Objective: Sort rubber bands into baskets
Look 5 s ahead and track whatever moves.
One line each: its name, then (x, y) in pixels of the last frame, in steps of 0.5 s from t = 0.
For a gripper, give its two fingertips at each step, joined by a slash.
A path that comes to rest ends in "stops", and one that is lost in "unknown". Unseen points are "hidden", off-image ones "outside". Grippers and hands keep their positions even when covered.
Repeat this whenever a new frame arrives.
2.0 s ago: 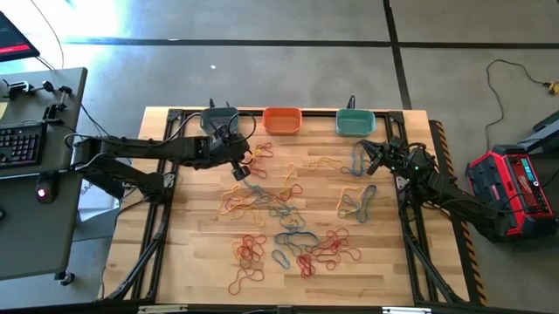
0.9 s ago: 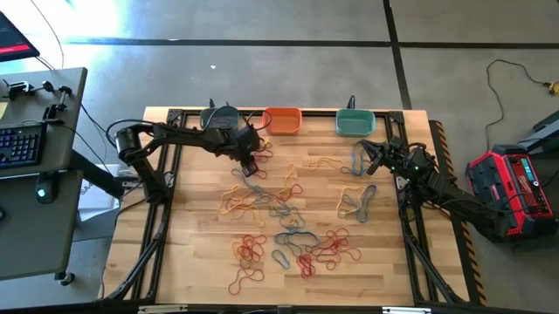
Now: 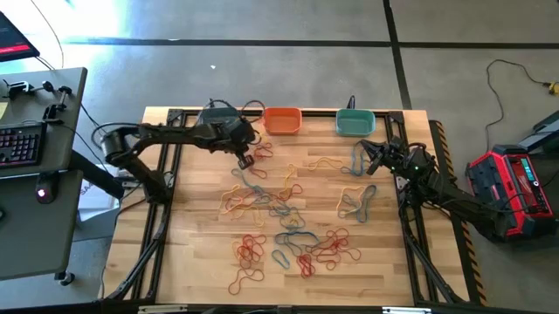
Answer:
robot's left gripper: (246, 146)/(246, 146) (226, 120)/(226, 120) (212, 106)/(212, 106) (211, 105)/(211, 105) (211, 98)/(211, 98) (216, 104)/(216, 104) (217, 112)/(218, 113) (234, 117)/(237, 122) (250, 152)/(252, 157) (252, 158)/(255, 163) (252, 160)/(254, 164)

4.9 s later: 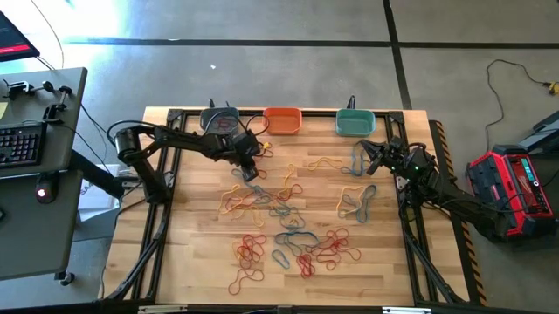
red rubber band: (258, 167) (254, 162) hidden hidden hidden hidden hidden hidden hidden hidden (220, 123)
robot's left gripper: (252, 160)/(254, 164) (252, 159)/(252, 159) (247, 131)/(247, 131) (221, 109)/(221, 109) (221, 116)/(221, 116) (219, 105)/(219, 105) (221, 114)/(221, 114) (219, 116)/(222, 119) (245, 134)/(247, 138) (257, 146)/(260, 153) (258, 146)/(260, 153)

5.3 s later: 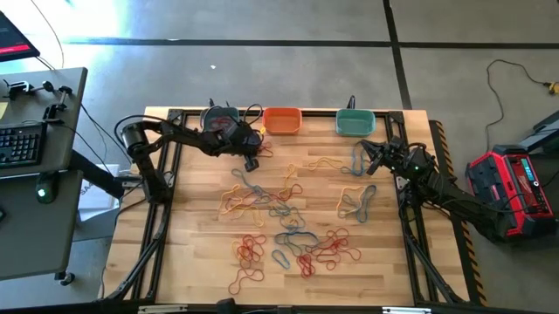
red rubber band: (263, 150) hidden hidden (225, 123) (225, 122) hidden hidden hidden (223, 122) stops
robot's left gripper: (258, 148)/(259, 151) (251, 139)/(251, 139) (222, 112)/(223, 112) (213, 114)/(213, 114) (211, 105)/(211, 105) (224, 123)/(224, 123) (227, 118)/(231, 121) (238, 117)/(242, 121) (250, 146)/(252, 152) (256, 170)/(256, 176) (255, 181)/(255, 187)

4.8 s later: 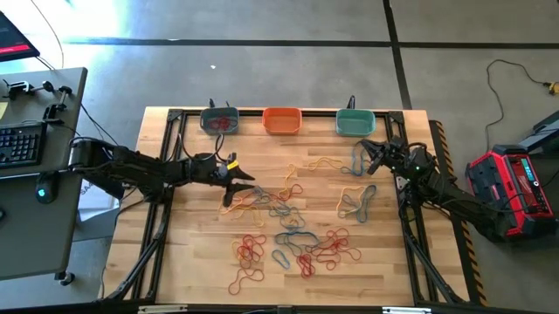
robot's right gripper: (362, 140)/(362, 140) (354, 151)/(354, 151) (342, 180)/(342, 179) (339, 209)/(339, 203) (338, 227)/(338, 221) (340, 232)/(340, 229) (340, 214)/(340, 214) (339, 226)/(339, 224) stops

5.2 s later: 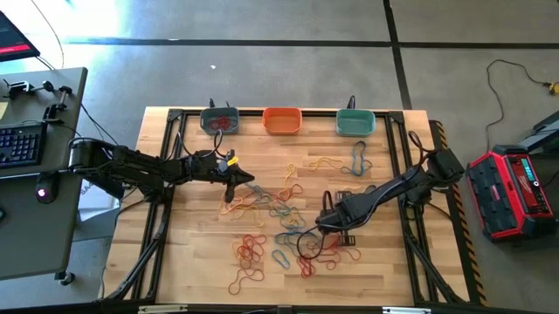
red rubber band: (323, 245) (318, 230) (312, 214) (304, 195) (301, 185) (305, 189) (308, 193) stops
red rubber band: (337, 238) (331, 229) (327, 223) hidden hidden hidden hidden hidden hidden hidden hidden
red rubber band: (342, 252) (338, 241) (335, 234) stops
robot's left gripper: (255, 179)/(255, 179) (255, 177)/(255, 178) (259, 175)/(259, 177) stops
robot's right gripper: (340, 221)/(340, 221) (323, 199)/(323, 199) (294, 173)/(294, 173) (287, 166)/(287, 166) (314, 150)/(314, 150) (319, 171)/(319, 171) (333, 180)/(333, 180) (344, 204)/(344, 204) (352, 221)/(352, 221) (355, 229)/(355, 229) (348, 230)/(352, 224)

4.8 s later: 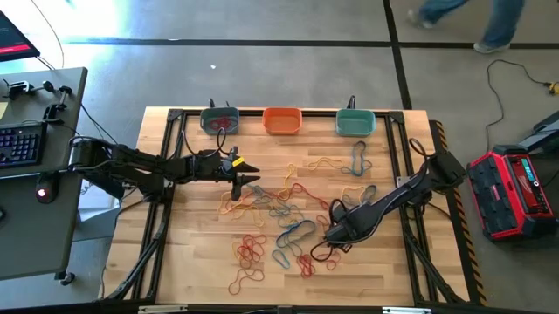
red rubber band: (310, 196) (310, 196) (310, 196) hidden hidden (279, 182) (276, 184) (275, 184) (266, 162) hidden (228, 120)
robot's left gripper: (260, 172)/(260, 177) (260, 172)/(260, 177) (260, 172)/(260, 178) (259, 172)/(260, 178) (265, 174)/(265, 180) (267, 174)/(267, 184) (275, 178)/(274, 189) (273, 179)/(273, 181) (263, 152)/(263, 152) (229, 117)/(229, 117) (222, 113)/(223, 114)
robot's right gripper: (354, 230)/(356, 227) (320, 212)/(325, 205) (314, 199)/(317, 193) (316, 192)/(316, 192) (295, 185)/(295, 185) (277, 183)/(277, 183) (273, 185)/(273, 185) (273, 186)/(273, 186) (279, 177)/(282, 169) stops

